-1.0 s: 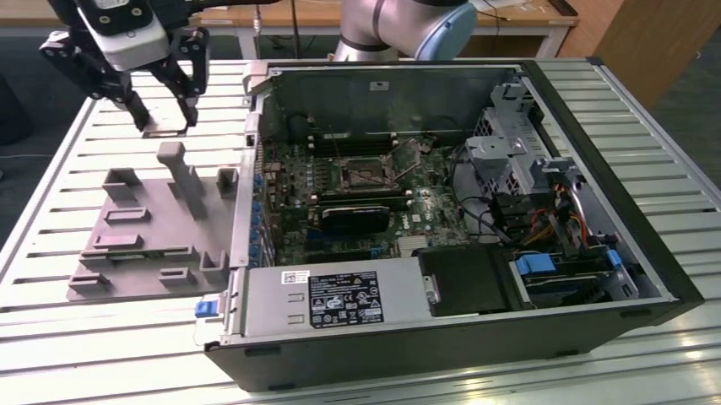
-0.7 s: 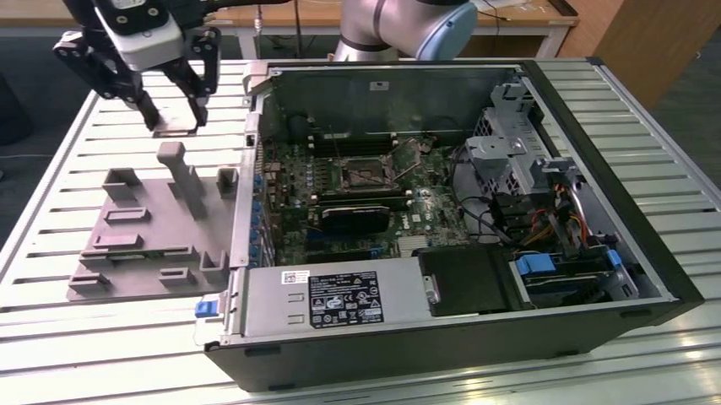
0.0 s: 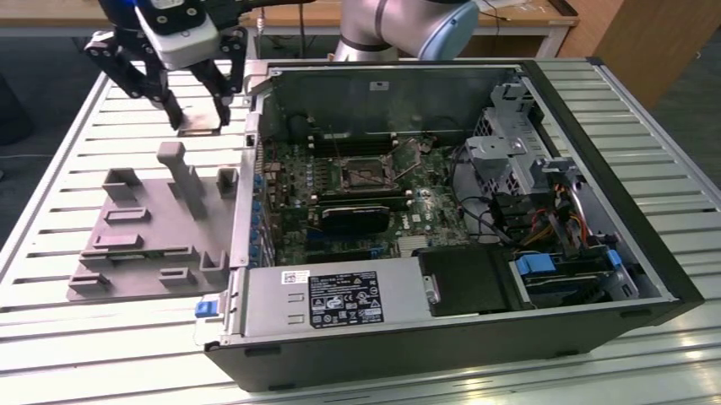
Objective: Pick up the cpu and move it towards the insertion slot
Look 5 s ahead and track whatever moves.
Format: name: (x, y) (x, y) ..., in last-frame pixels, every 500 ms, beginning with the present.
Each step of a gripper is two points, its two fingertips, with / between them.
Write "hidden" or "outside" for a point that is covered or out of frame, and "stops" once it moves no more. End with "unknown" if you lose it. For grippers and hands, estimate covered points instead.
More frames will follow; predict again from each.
square silver CPU: (198, 123) (216, 121) (235, 120) (255, 119) (275, 118) (295, 117) (315, 116) (336, 116) (359, 115) (378, 114) (392, 113)
robot gripper: (177, 125)/(225, 121) (194, 125)/(242, 121) (213, 125)/(260, 120) (233, 124)/(280, 120) (253, 124)/(300, 120) (273, 123)/(319, 119) (293, 123)/(339, 119) (314, 121)/(360, 118) (337, 121)/(383, 118) (355, 120)/(401, 117) (370, 118)/(414, 115)

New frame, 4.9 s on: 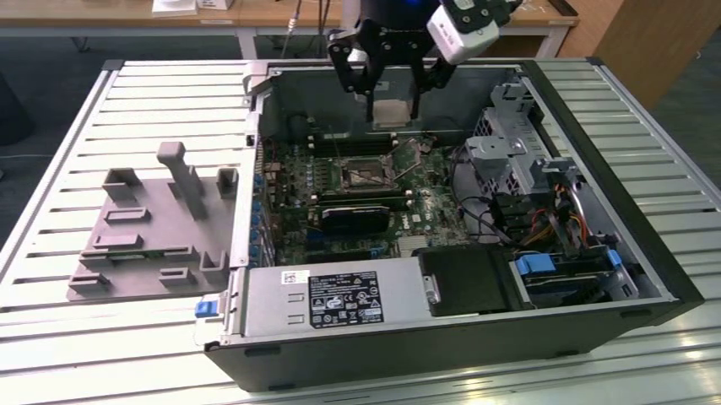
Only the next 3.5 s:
square silver CPU: (392, 114) (391, 109) (391, 104) (390, 100) (389, 96) (387, 93) (385, 91) (383, 88)
robot gripper: (370, 119)/(415, 116) (370, 115)/(414, 111) (370, 110)/(413, 107) (370, 105)/(413, 102) (368, 102)/(411, 99) (366, 99)/(408, 96) (364, 96)/(406, 94) (362, 93)/(403, 91)

